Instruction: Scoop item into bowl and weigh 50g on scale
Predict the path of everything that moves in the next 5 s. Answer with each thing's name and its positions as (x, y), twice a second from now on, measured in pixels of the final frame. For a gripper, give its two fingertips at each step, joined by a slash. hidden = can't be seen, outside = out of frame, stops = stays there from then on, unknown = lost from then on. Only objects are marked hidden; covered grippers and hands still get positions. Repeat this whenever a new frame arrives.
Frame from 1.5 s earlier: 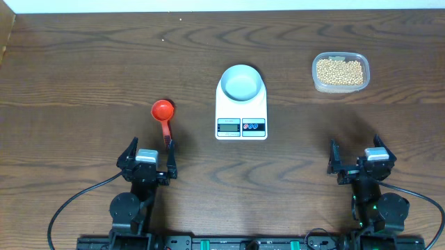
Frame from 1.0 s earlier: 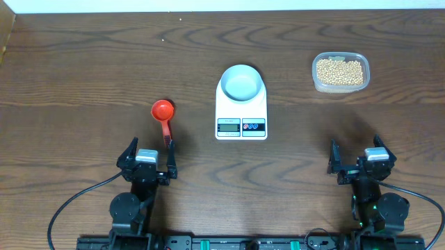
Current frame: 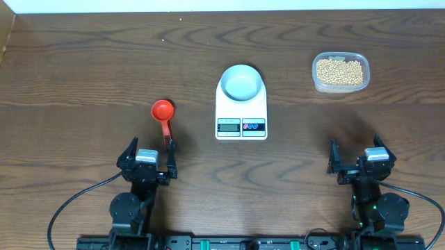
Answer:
robot's left gripper: (138, 139)/(171, 143) (138, 139)/(171, 143) (138, 139)/(171, 143) (138, 139)/(171, 143) (138, 139)/(171, 143) (141, 141)/(173, 145) (141, 126)/(173, 130) (152, 97)/(183, 101) (168, 91)/(196, 95) (154, 94)/(184, 93) (146, 95)/(174, 89)

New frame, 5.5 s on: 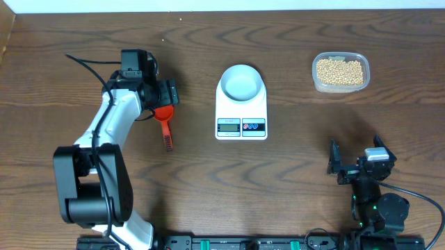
red measuring scoop: (163, 121) (163, 121) (163, 121) (163, 121) (163, 121) (163, 121) (163, 119) (164, 116) (163, 95) (173, 93) (181, 93)
robot's left gripper: (149, 100)/(174, 94) (147, 101)/(171, 95) (147, 103)/(169, 97) (144, 102)/(163, 96) (143, 113)/(156, 108) (146, 113)/(158, 108) (151, 115)/(158, 112) (154, 110)/(155, 110) (148, 91)/(149, 90) (161, 95)/(161, 94) (169, 96)/(169, 95)

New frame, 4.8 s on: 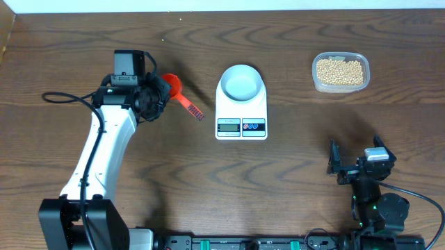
red measuring scoop: (179, 93) (183, 94) (186, 94) (185, 92) (186, 87) (190, 82) (203, 82) (216, 80) (223, 80) (229, 83) (229, 84)
robot's left gripper: (165, 96)/(165, 95) (169, 96)/(170, 95) (171, 97)/(172, 96) (171, 94)/(172, 93) (172, 93)/(173, 92) (177, 90)/(177, 89) (191, 92)/(191, 91) (204, 86)/(204, 85) (213, 89)/(213, 88) (219, 93)/(219, 91) (221, 95)/(221, 93)
robot's right gripper: (332, 141)/(372, 137) (332, 141)/(372, 137) (327, 142)/(366, 135) (313, 146)/(348, 131) (302, 109)/(327, 89) (243, 89)/(258, 72) (240, 88)/(253, 74) (242, 82)/(252, 79) (235, 85)/(241, 84) (235, 86)/(239, 85) (230, 90)/(233, 89)

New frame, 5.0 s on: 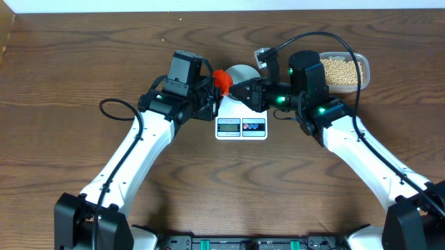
red measuring scoop: (229, 84) (229, 85) (230, 84) (241, 82) (259, 76) (280, 72) (305, 67) (336, 70) (343, 71) stops
robot's left gripper: (221, 95)/(221, 93) (221, 95)/(221, 94) (221, 110)/(223, 81) (217, 108)/(224, 80) (205, 100)/(226, 85) (203, 99)/(226, 92) (204, 98)/(224, 96) (235, 117)/(237, 117) (249, 124)/(251, 124) (246, 122)/(247, 122) (245, 127)/(246, 127)
robot's right gripper: (230, 90)/(233, 89) (232, 88)/(232, 88) (233, 88)/(233, 88) (245, 85)/(245, 85) (259, 78)/(259, 78) (284, 74)/(284, 74) (309, 71)/(309, 71) (339, 71)/(339, 71) (342, 73)/(342, 73) stops

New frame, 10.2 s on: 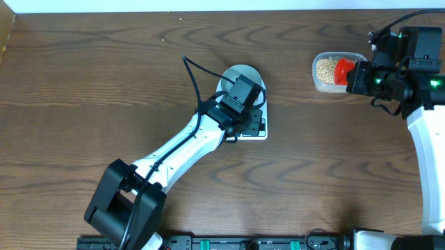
red measuring scoop: (350, 74) (350, 74) (350, 74) (349, 74) (348, 74) (348, 74) (348, 74) (349, 73) (354, 66) (356, 64) (358, 62)
robot's left gripper: (250, 121)/(251, 121) (250, 121)/(251, 121) (231, 104)/(233, 104) (218, 110)/(219, 110) (216, 112)/(217, 112) (213, 118)/(214, 118) (210, 115)/(215, 117) (197, 110)/(228, 123) stops
robot's right gripper: (349, 75)/(349, 75) (349, 75)/(349, 75) (349, 75)/(349, 75) (347, 75)/(347, 75) (347, 75)/(347, 75) (347, 76)/(347, 76) (347, 76)/(347, 76) (347, 76)/(347, 76) (355, 61)/(355, 61) (353, 66)/(353, 66) (359, 61)/(359, 61)

